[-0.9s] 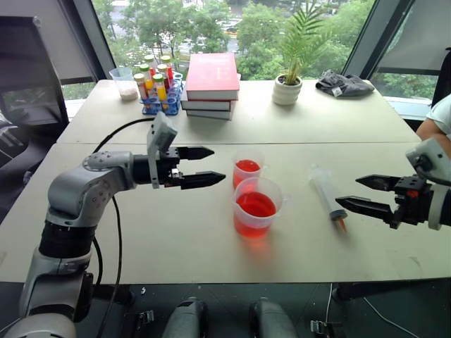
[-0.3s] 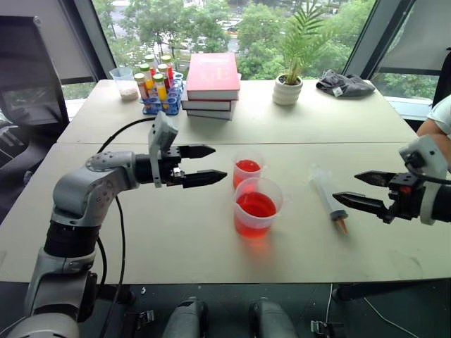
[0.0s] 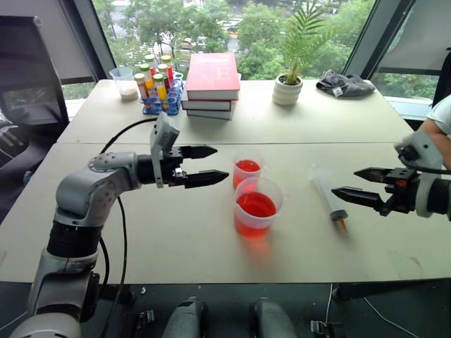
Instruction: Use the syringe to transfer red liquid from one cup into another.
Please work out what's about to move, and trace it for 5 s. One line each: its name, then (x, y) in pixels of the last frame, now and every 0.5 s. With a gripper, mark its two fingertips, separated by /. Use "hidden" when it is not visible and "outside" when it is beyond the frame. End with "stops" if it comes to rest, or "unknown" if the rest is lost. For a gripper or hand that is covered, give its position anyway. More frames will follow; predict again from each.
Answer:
large clear syringe with orange tip: (329, 197) (329, 197) (330, 195) (307, 127) (270, 147) (259, 171) (261, 180) (263, 180) (265, 177) (265, 174) (255, 172)
left gripper: (230, 174)/(218, 150) (234, 175)/(223, 151) (234, 176)/(222, 152) (235, 157)/(222, 134) (233, 147)/(223, 123) (248, 146)/(238, 122) (265, 146)/(257, 124) (273, 143)/(269, 133) (275, 136)/(272, 132) (271, 129)/(269, 125) (255, 133)/(249, 111)
right gripper: (330, 190)/(353, 173) (313, 188)/(335, 180) (311, 187)/(327, 180) (288, 122)/(309, 109) (253, 143)/(275, 130) (243, 165)/(264, 152) (245, 173)/(264, 161) (248, 173)/(267, 162) (250, 173)/(270, 161) (250, 172)/(269, 160) (240, 174)/(260, 160)

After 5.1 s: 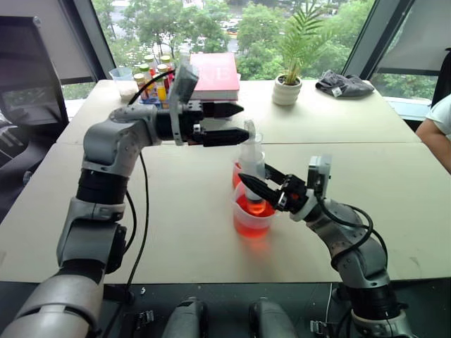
large clear syringe with orange tip: (253, 171) (268, 100) (259, 99) (250, 119) (250, 123) (250, 124) (251, 126) (251, 128) (251, 119) (285, 97) (336, 179)
left gripper: (251, 134)/(245, 108) (224, 143)/(214, 120) (235, 127)/(223, 105) (262, 100)/(249, 77) (271, 95)/(260, 78) (267, 93)/(260, 82) (264, 91)/(260, 86) (264, 94)/(260, 91) (256, 100)/(244, 83) (230, 128)/(214, 107) (229, 153)/(215, 131)
right gripper: (237, 174)/(257, 161) (250, 99)/(272, 91) (244, 98)/(264, 90) (237, 119)/(255, 108) (236, 122)/(254, 112) (236, 122)/(254, 112) (237, 121)/(255, 111) (237, 122)/(255, 111) (238, 114)/(257, 103) (270, 87)/(289, 78) (317, 168)/(332, 161)

